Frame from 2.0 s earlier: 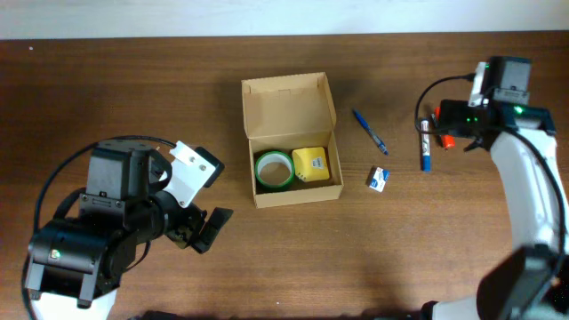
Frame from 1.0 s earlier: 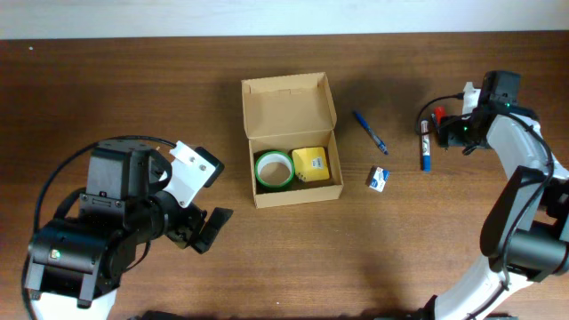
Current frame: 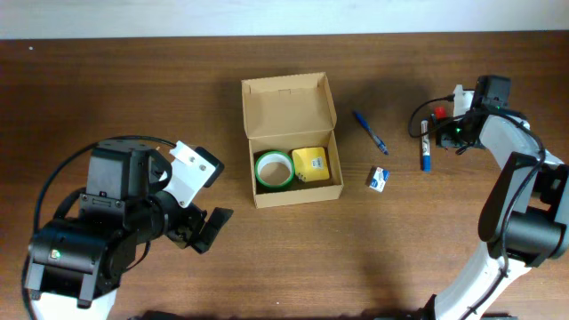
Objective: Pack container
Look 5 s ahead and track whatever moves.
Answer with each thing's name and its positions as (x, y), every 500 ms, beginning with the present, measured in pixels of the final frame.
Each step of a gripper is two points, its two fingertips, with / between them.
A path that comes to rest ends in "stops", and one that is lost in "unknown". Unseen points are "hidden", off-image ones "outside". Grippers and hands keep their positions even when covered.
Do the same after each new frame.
red-orange stapler: (444, 128) (444, 128) (444, 128) (443, 128) (442, 129) (442, 130) (444, 116) (402, 93) (332, 112) (320, 139) (309, 165)
robot's right gripper: (437, 136)/(461, 136) (427, 132)/(450, 131) (429, 132)/(446, 132) (430, 131)/(444, 130) (432, 133)/(442, 132) (437, 137)/(442, 137) (445, 132)/(450, 132) (395, 89)/(400, 87) (313, 139)/(315, 135) (308, 171)/(308, 167) (308, 179)/(308, 175)

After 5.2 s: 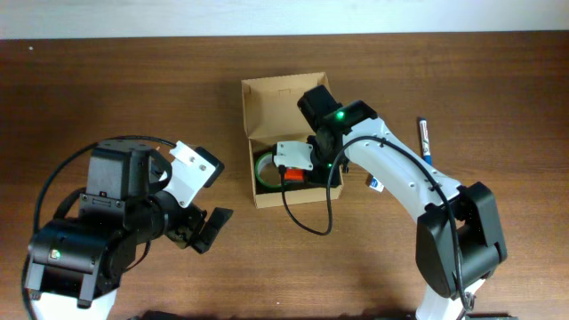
robot's right gripper: (308, 182)/(308, 177) (312, 182)/(312, 178) (316, 183)/(316, 173) (316, 185)/(316, 171) (311, 159)/(314, 144) (347, 130)/(356, 116) (390, 123)/(400, 122) (384, 162)/(399, 166) (376, 180)/(394, 188) (364, 175)/(385, 184) (366, 170)/(390, 180)

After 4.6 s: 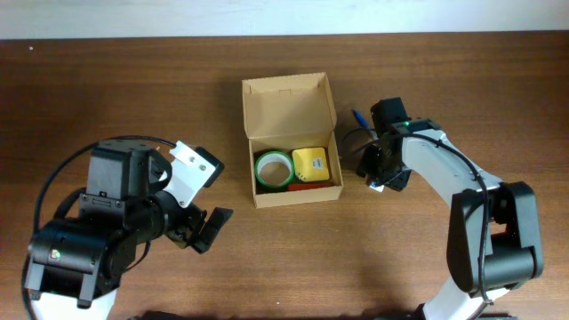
small blue and white box: (379, 179) (379, 179) (379, 179) (379, 179) (377, 179) (375, 181) (374, 174) (367, 133) (317, 130) (280, 154) (279, 162)
robot's right gripper: (365, 175)/(386, 184) (366, 171)/(390, 180) (364, 169)/(389, 179) (362, 170)/(386, 178) (366, 171)/(383, 177) (370, 175)/(379, 177) (369, 170)/(378, 172) (369, 118)/(378, 120) (298, 123)/(307, 122) (272, 151)/(281, 149) (272, 159)/(281, 157)

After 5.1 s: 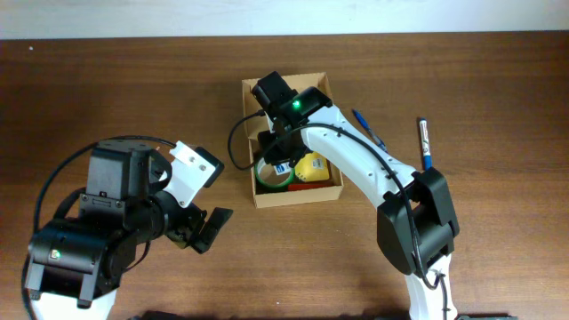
small blue and white box: (279, 163) (273, 178) stops
blue ballpoint pen: (370, 132) (370, 132) (370, 132) (370, 132) (370, 132) (370, 132) (370, 132) (370, 132) (369, 133) (372, 120) (366, 109)
robot's right gripper: (270, 160)/(282, 157) (270, 164)/(287, 159) (295, 120)/(315, 116) (380, 84)/(403, 82) (374, 89)/(393, 82) (364, 110)/(381, 103) (361, 132)/(378, 125) (361, 137)/(376, 130) (367, 134)/(370, 133) (369, 138)/(369, 138) (374, 95)/(374, 95)

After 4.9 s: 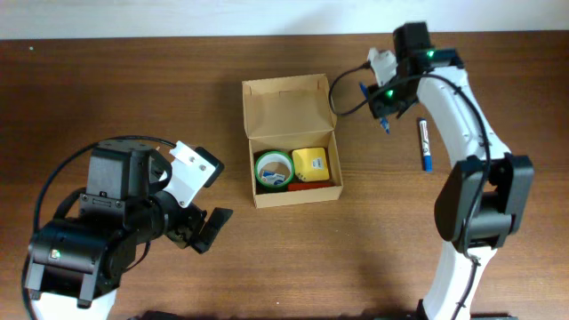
blue ballpoint pen: (374, 108) (333, 114) (296, 125) (290, 141) (289, 142) (296, 151) stops
robot's right gripper: (373, 107)/(374, 106) (350, 79)/(350, 78) (299, 125)/(299, 125) (295, 145)/(295, 144) (294, 141)/(293, 140) (294, 146)/(293, 135) (300, 150)/(300, 140) (348, 104)/(354, 92) (423, 95)/(436, 89) (424, 117)/(437, 118) (421, 123)/(434, 124)

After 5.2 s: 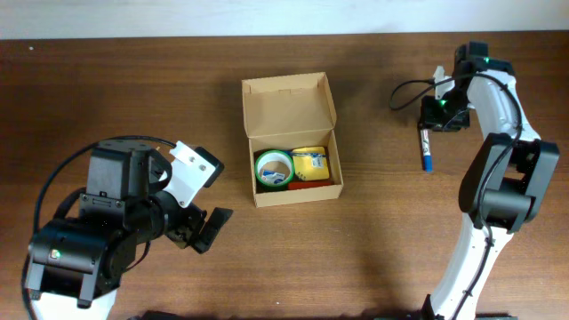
white marker with blue cap: (425, 144) (425, 144) (425, 143) (421, 127) (384, 74) (341, 109) (298, 144) (298, 142) (299, 140) (297, 147) (297, 147)
robot's right gripper: (419, 128)/(431, 129) (418, 135)/(426, 136) (425, 137)/(425, 137) (419, 121)/(419, 121) (377, 62)/(377, 62) (302, 110)/(302, 110) (284, 145)/(284, 145) (285, 139)/(285, 139) (286, 142)/(286, 141) (286, 149)/(284, 136) (286, 135)/(286, 135)

